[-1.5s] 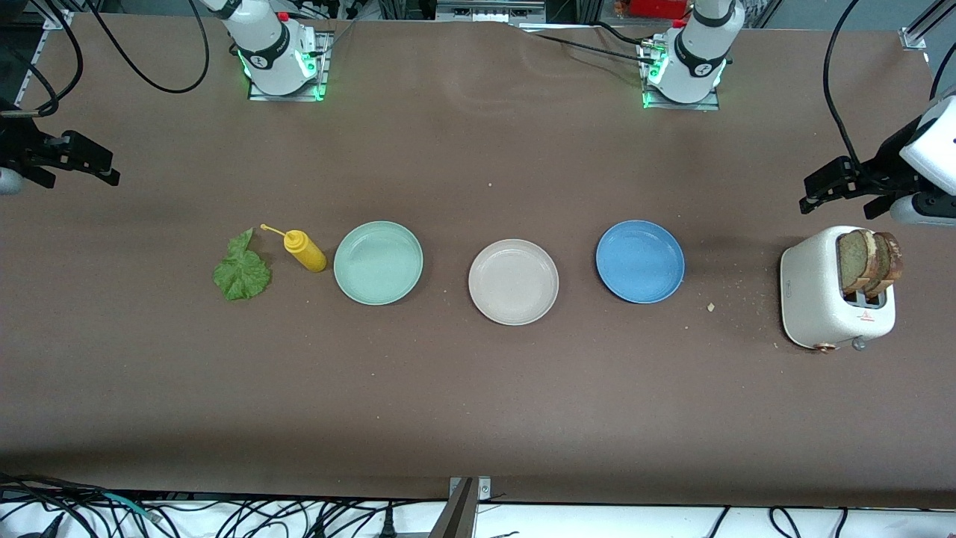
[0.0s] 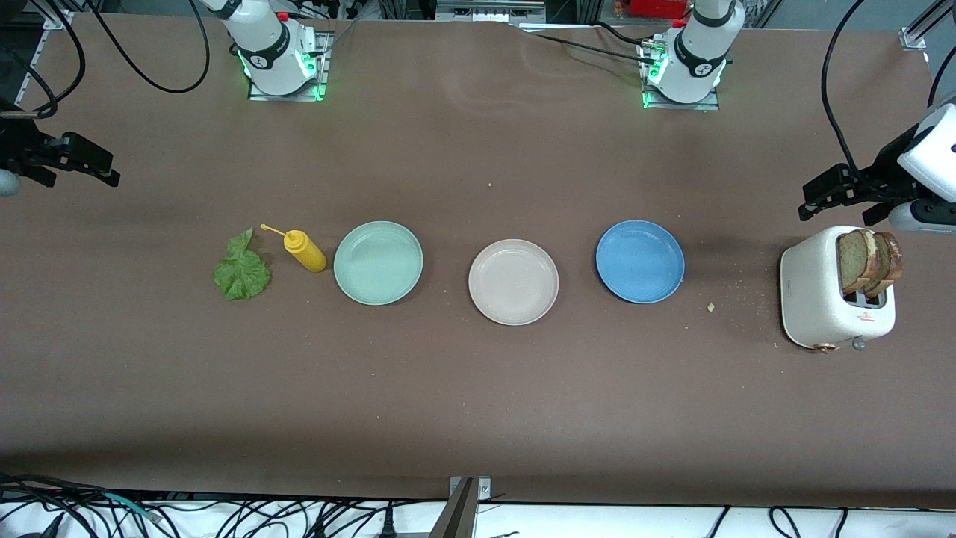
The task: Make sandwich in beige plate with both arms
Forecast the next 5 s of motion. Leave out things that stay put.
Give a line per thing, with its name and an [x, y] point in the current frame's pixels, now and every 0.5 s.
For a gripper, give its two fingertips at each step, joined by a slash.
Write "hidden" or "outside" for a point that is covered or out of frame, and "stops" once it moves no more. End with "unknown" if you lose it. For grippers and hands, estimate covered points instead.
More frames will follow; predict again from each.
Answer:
robot's left gripper: [803, 214]/[862, 219] [803, 214]/[862, 219] [803, 214]/[862, 219] [803, 214]/[862, 219] [802, 215]/[862, 219] [802, 215]/[862, 219] [802, 215]/[862, 219] [802, 215]/[862, 220] [803, 223]/[862, 227] [822, 242]/[879, 246] [840, 255]/[893, 260]

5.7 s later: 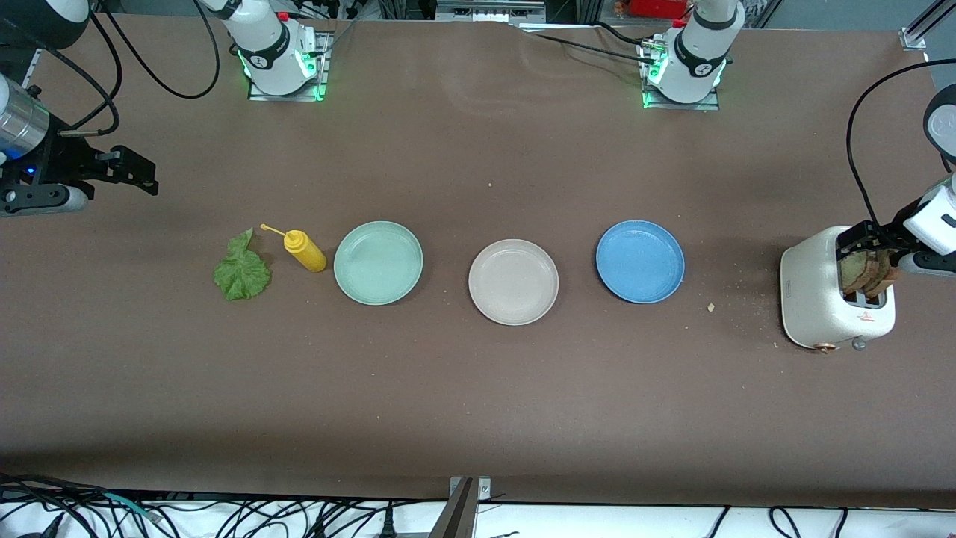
brown bread slice: [857, 262] [857, 262] [857, 262] [857, 262] [860, 264] [862, 265] [854, 263] [746, 250] [632, 241] [555, 238] [510, 256]
robot's left gripper: [840, 256]/[890, 261] [834, 258]/[883, 264] [834, 259]/[876, 264] [852, 262]/[868, 265] [863, 266]/[869, 267] [886, 265]/[891, 266] [874, 261]/[879, 262] [757, 249]/[761, 251] [642, 247]/[645, 249] [567, 246]/[569, 247] [513, 264]/[515, 265]
robot's right gripper: [94, 194]/[152, 190] [95, 195]/[154, 192] [95, 195]/[153, 191] [94, 196]/[152, 193] [94, 196]/[152, 193] [104, 202]/[160, 200] [110, 208]/[165, 205] [119, 230]/[165, 211] [171, 241]/[199, 207] [221, 249]/[237, 209] [262, 256]/[268, 217]

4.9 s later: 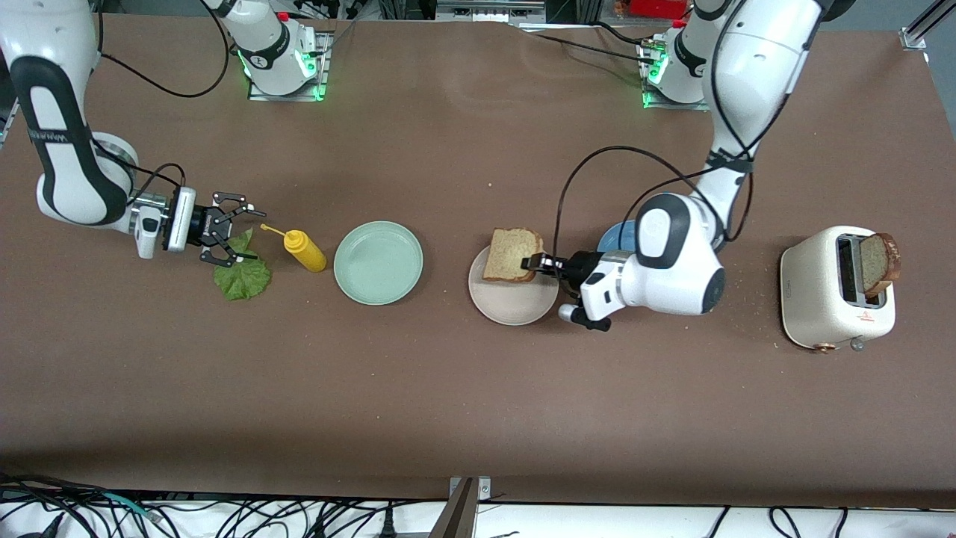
brown bread slice: [512, 254] [499, 264] [500, 268] [505, 273] [511, 277] [516, 282] stops
yellow mustard bottle: [303, 250] [303, 250] [303, 250] [298, 251] [292, 252] [286, 254] [317, 263] [366, 270] [422, 259] [428, 246] [429, 245]
robot's left gripper: [521, 262]/[523, 263] [509, 271]/[511, 272] [510, 275]/[512, 276] [508, 275]/[520, 279] [522, 286]/[546, 293] [543, 301]/[566, 306] [584, 313]/[610, 319] [642, 312]/[673, 320] [706, 299]/[746, 311] [753, 293]/[800, 305] [779, 284]/[830, 293]
robot's right gripper: [257, 256]/[265, 217] [281, 259]/[284, 220] [300, 262]/[302, 223] [311, 259]/[313, 236] [313, 250]/[314, 245] [297, 254]/[297, 252] [308, 259]/[308, 257] [369, 268]/[370, 266] [411, 259]/[412, 257] [437, 246]/[437, 245] [433, 251]/[434, 249]

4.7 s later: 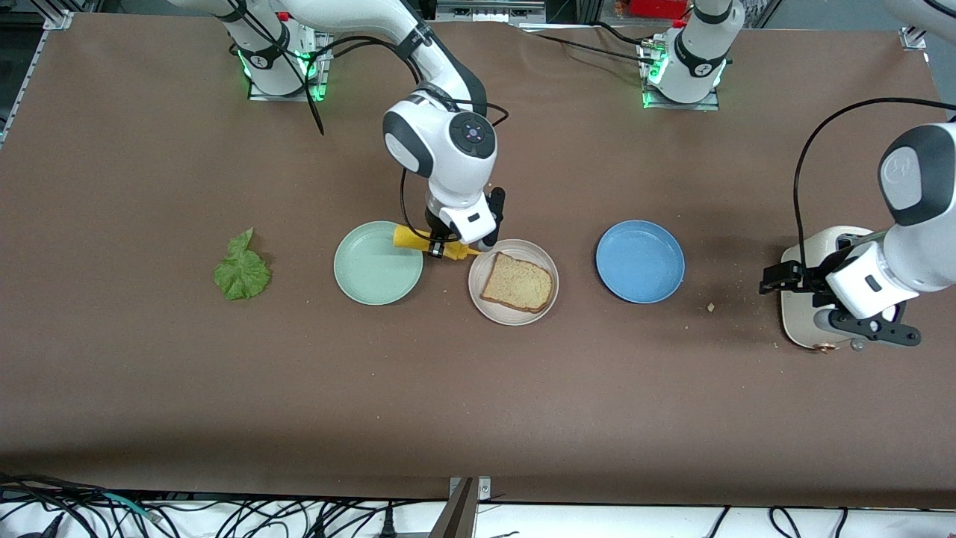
yellow mustard bottle: [430, 244] [427, 246] [416, 250] [404, 254] [384, 256] [341, 252] [299, 247] [302, 243] stops
robot's left gripper: [762, 288]/[811, 300] [791, 279]/[843, 287] [805, 271]/[861, 277] stops
robot's right gripper: [434, 249]/[434, 248] [431, 251]/[432, 250] [424, 250]/[424, 248] [396, 246]/[397, 244] [372, 256]/[373, 254] [344, 262]/[344, 260] [306, 247]/[306, 245] [310, 240]/[310, 238] [314, 243]/[314, 242] [314, 243]/[314, 242] [300, 262]/[300, 238]

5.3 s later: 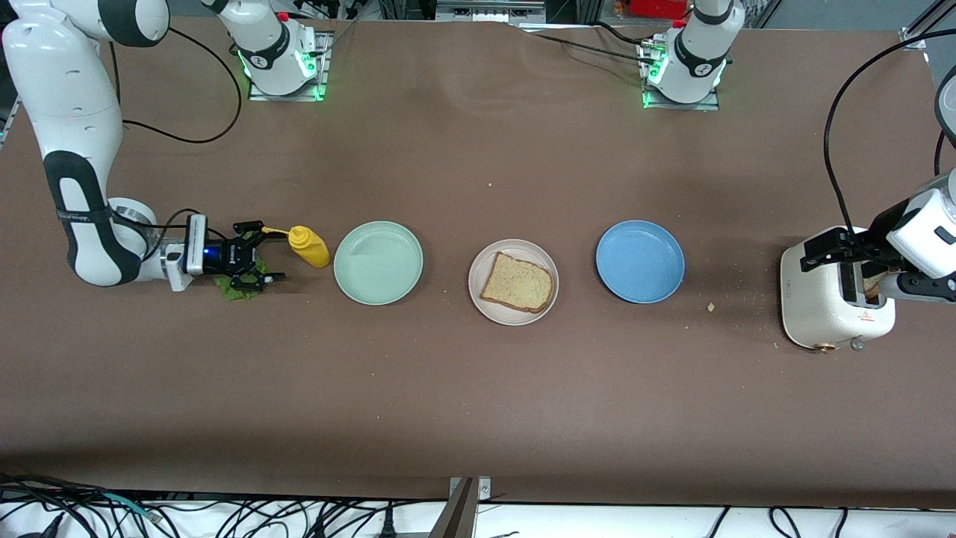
green lettuce leaf: [241, 271] [241, 271] [241, 271] [241, 271] [241, 271] [245, 268] [247, 268] [236, 278] [224, 286] [208, 288] [208, 262]
robot's right gripper: [284, 273]/[284, 236] [255, 280]/[253, 241] [216, 285]/[219, 245] [196, 292]/[212, 258] [211, 292]/[232, 262] [227, 288]/[246, 261] [236, 279]/[243, 270] [232, 277]/[233, 275] [199, 293]/[201, 290] [182, 291]/[184, 289] [172, 265]/[175, 262]

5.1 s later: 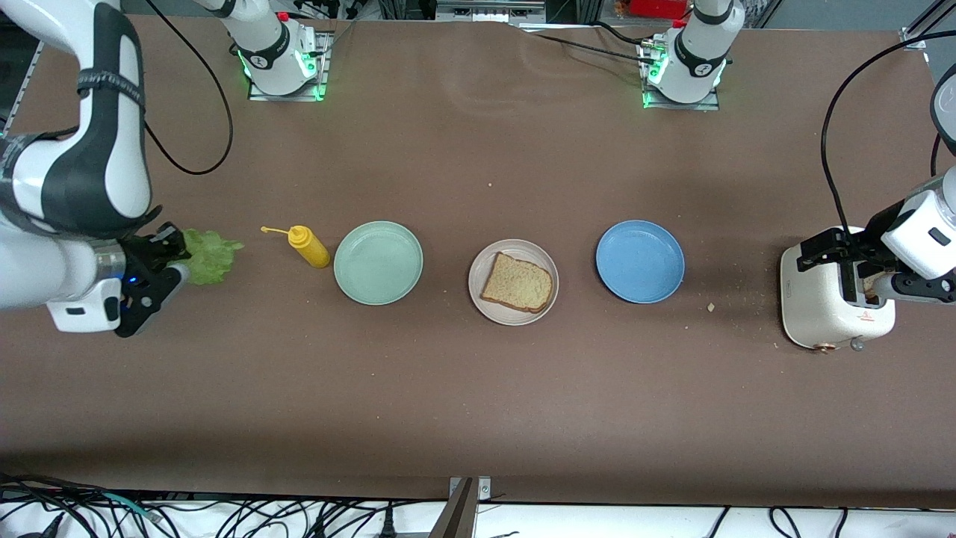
green lettuce leaf: [208, 256] [297, 270] [387, 284] [483, 294] [516, 295] [513, 292] [524, 299] stops
robot's left gripper: [801, 265]/[857, 271] [800, 265]/[856, 271] [800, 265]/[856, 271] [800, 265]/[856, 271] [800, 265]/[856, 271] [799, 264]/[855, 270] [800, 264]/[855, 270] [818, 266]/[873, 269] [864, 263]/[921, 267] [878, 269]/[933, 274] [870, 269]/[921, 274]
robot's right gripper: [183, 256]/[186, 253] [271, 238]/[274, 236] [375, 278]/[378, 278] [472, 287]/[474, 288] [512, 285]/[514, 287] [503, 279]/[505, 280] [505, 262]/[520, 272] [468, 264]/[499, 280] [376, 262]/[418, 272] [270, 267]/[319, 278] [189, 235]/[241, 250]

